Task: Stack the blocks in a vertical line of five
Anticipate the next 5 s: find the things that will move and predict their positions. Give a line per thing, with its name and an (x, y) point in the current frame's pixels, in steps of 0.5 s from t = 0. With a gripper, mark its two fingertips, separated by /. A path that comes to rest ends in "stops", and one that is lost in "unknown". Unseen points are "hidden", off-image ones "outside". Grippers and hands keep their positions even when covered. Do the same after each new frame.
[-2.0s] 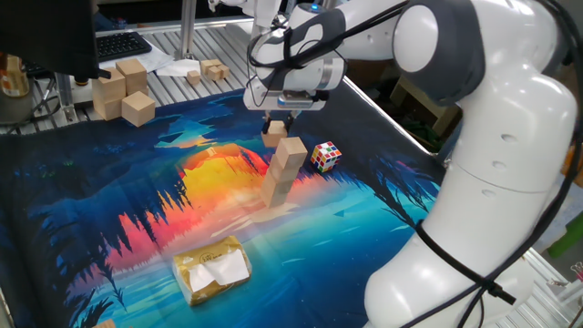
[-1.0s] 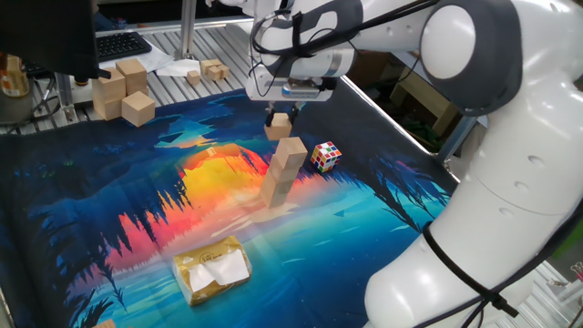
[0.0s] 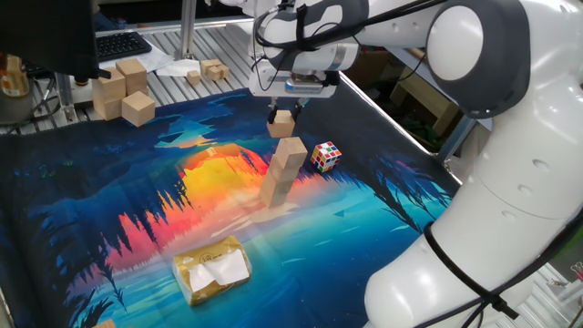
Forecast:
wooden block: (281, 124) (281, 124) (281, 123) (282, 121) (284, 119) (286, 117) (290, 114) (293, 112) (295, 118) (297, 122) (299, 128)
gripper: (290, 123)/(273, 123) (290, 122)/(273, 123) (290, 122)/(273, 123) (290, 120)/(274, 122) (290, 120)/(274, 122) (293, 117)/(277, 119) (300, 111)/(283, 113) (303, 110)/(286, 112) (305, 114)/(287, 116) (306, 119)/(288, 121) (309, 127)/(292, 130)

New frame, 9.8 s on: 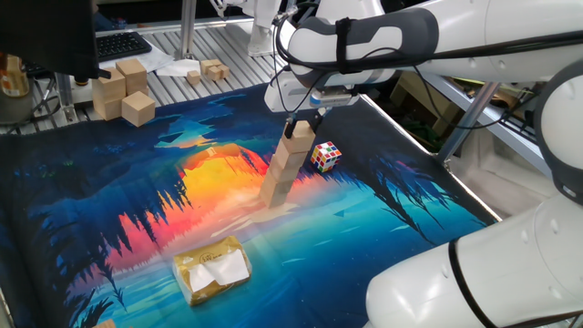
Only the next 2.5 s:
gripper: (308, 135)/(291, 137) (308, 135)/(291, 137) (316, 133)/(284, 137) (320, 128)/(287, 132) (320, 115)/(286, 118) (317, 112)/(284, 116)

